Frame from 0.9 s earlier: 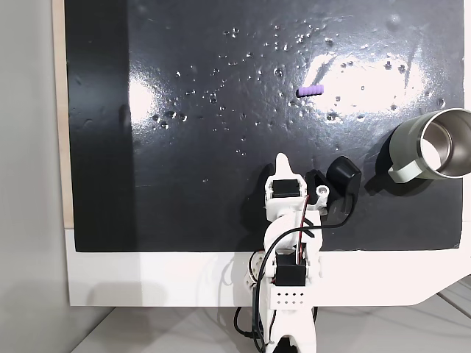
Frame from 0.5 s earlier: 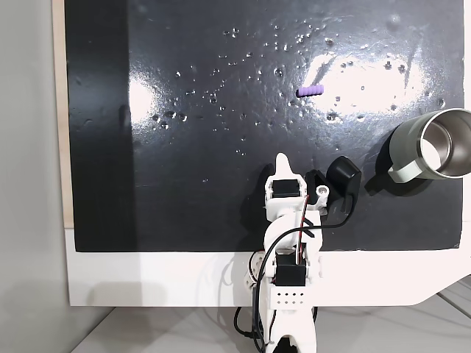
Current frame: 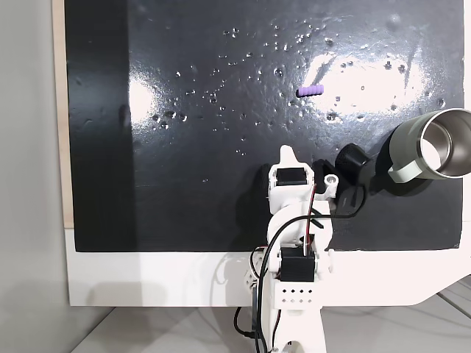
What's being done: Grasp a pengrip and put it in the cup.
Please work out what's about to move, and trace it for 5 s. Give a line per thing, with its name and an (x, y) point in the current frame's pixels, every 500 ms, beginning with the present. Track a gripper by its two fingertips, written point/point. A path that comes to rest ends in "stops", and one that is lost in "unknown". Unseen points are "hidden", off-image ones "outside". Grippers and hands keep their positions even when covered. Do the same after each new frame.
purple pen grip: (310, 91) (310, 91) hidden hidden hidden (311, 99) (337, 115) (370, 135) (406, 154) (458, 165) (468, 155)
gripper: (292, 145)/(292, 144) (331, 98)/(331, 96) (336, 82)/(339, 67) (320, 96)/(322, 75) (317, 97)/(318, 76) (316, 100)/(317, 93) (320, 101)/(320, 100) (351, 109)/(351, 108) (422, 164)/(422, 163) outside outside

